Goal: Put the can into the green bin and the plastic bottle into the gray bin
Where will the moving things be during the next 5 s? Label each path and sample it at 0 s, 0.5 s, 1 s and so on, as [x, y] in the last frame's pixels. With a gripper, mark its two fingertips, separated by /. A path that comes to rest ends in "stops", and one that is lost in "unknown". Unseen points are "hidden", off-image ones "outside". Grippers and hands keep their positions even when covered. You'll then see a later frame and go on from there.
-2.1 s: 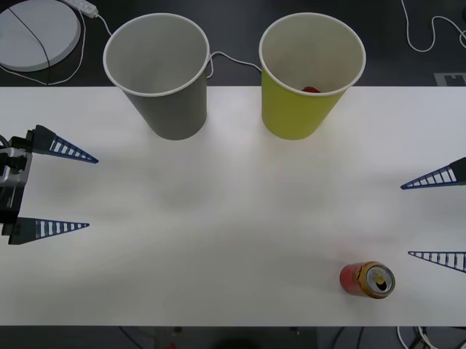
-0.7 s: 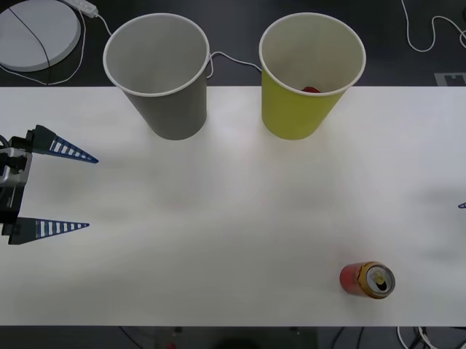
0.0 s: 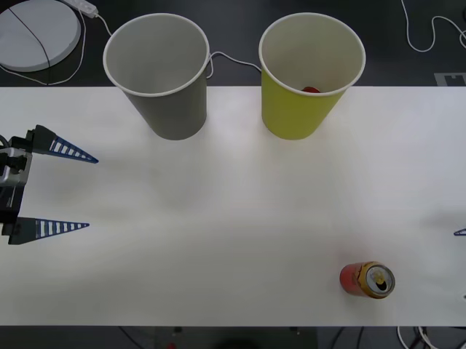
red and gold soda can: [367, 280] [367, 280] [367, 280] [367, 280] [367, 281] [366, 283] [367, 279] [369, 270] [373, 259] [394, 237] [415, 215]
robot's right gripper: outside/[458, 236] [448, 299]/[445, 243] [421, 302]/[423, 249] [392, 306]/[395, 254] [363, 308]/[369, 256] [349, 309]/[354, 258] [348, 292]/[350, 275] [346, 284]/[347, 271] [353, 268]/[353, 255] [370, 248]/[370, 235] [388, 226]/[389, 213]

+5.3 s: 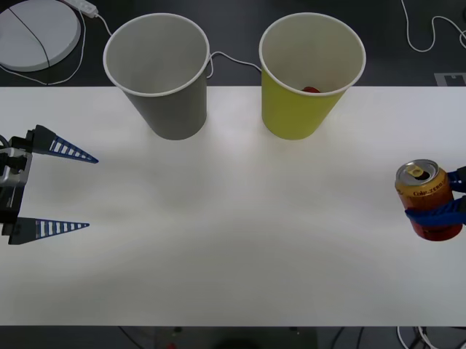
red and gold soda can: [429, 200] [430, 157] [414, 109] [384, 73] [348, 47] [329, 33] hidden hidden hidden hidden hidden
robot's right gripper: [405, 208]/[406, 197] [412, 169]/[415, 159] [396, 119]/[401, 111] [359, 74]/[365, 66] [320, 52]/[327, 45] [313, 43]/[320, 36] [306, 51]/[327, 28] [326, 48]/[349, 17] [369, 55]/[375, 13] [401, 112]/[393, 55] [413, 161]/[398, 99]

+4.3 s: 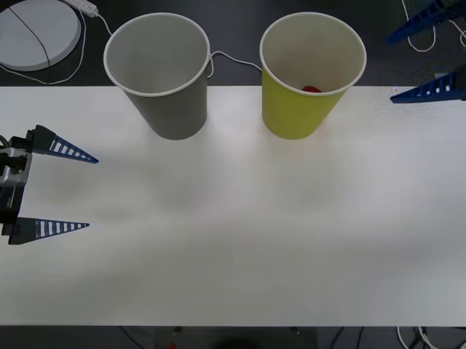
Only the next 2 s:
robot's right gripper: [393, 96]/[388, 43] [410, 144]/[396, 83] [418, 191]/[403, 126] [416, 225]/[405, 160] [402, 229]/[396, 167]

